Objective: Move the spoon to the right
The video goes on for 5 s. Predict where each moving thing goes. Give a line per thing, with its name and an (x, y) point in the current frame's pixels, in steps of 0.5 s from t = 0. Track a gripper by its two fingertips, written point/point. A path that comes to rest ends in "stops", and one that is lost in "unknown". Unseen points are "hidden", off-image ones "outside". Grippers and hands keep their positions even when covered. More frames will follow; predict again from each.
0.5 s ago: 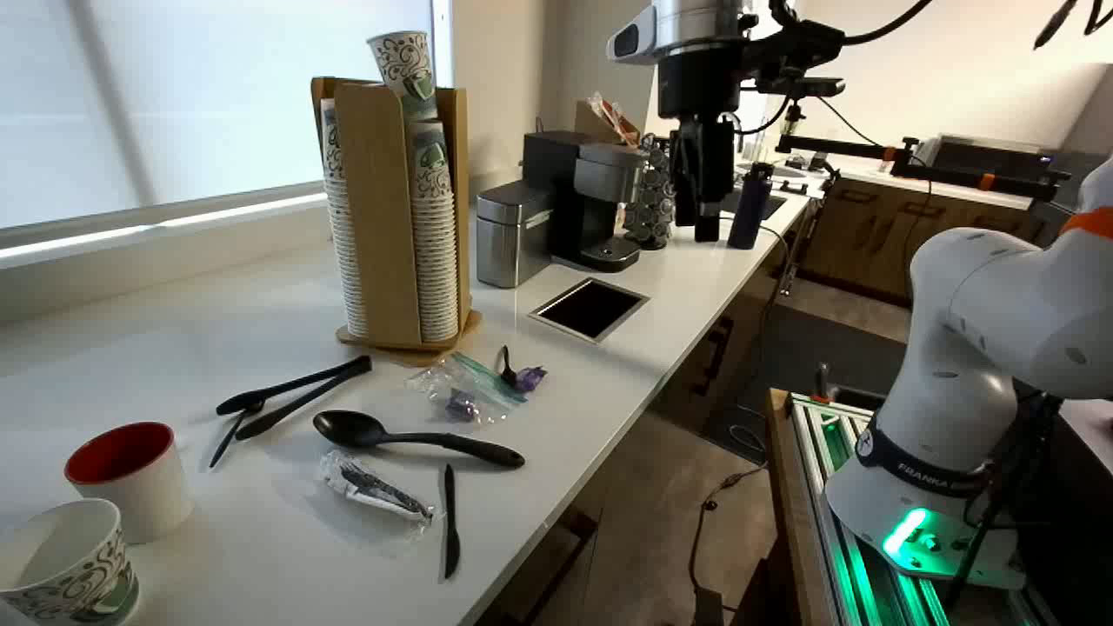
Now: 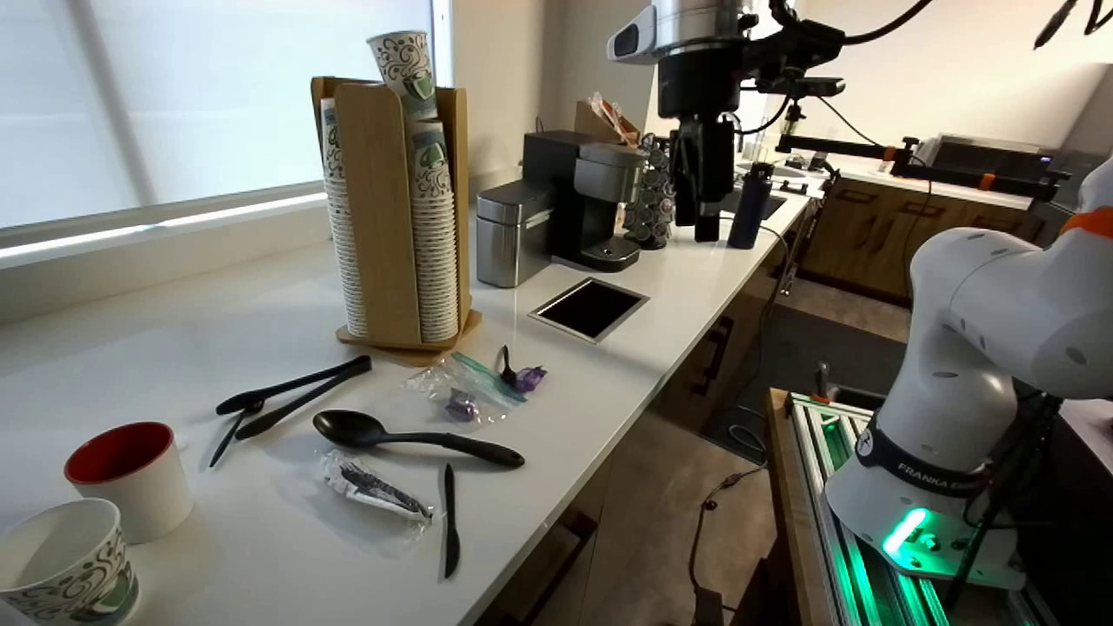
gripper: (684, 226)/(705, 241) (684, 226)/(705, 241) (626, 220)/(625, 247) (573, 250)/(551, 294) (573, 250)/(552, 292) (528, 317)/(518, 354) (510, 326)/(499, 362) (493, 379)/(479, 418) (468, 414)/(445, 456) (462, 415)/(440, 456) (456, 442)/(446, 463)

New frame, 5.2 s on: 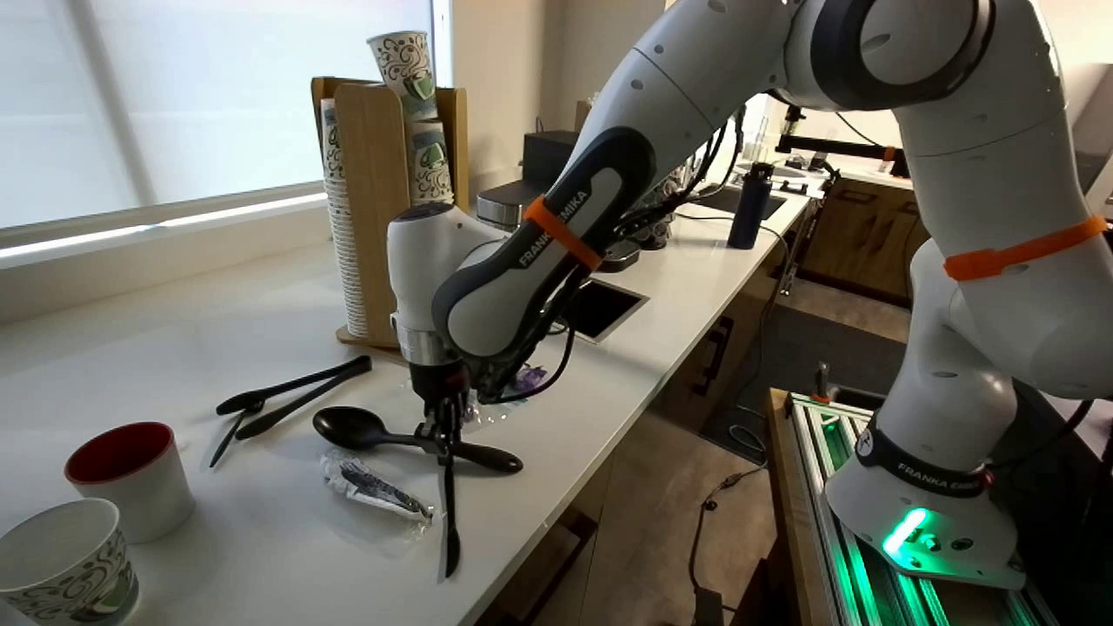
large black serving spoon: (414, 440) (389, 396) (373, 341) (424, 212) (497, 162) (542, 158) (565, 161) (596, 178) (647, 210) (684, 234) (694, 239)
gripper: (454, 449)/(448, 462) (437, 433)/(431, 445) (412, 372)/(406, 384) (444, 258)/(435, 264) (495, 207)/(484, 206) (539, 189)/(529, 182) (546, 189)/(537, 180) (599, 197)/(590, 188) (653, 245)/(643, 239) (668, 260)/(659, 254) (683, 273)/(673, 269)

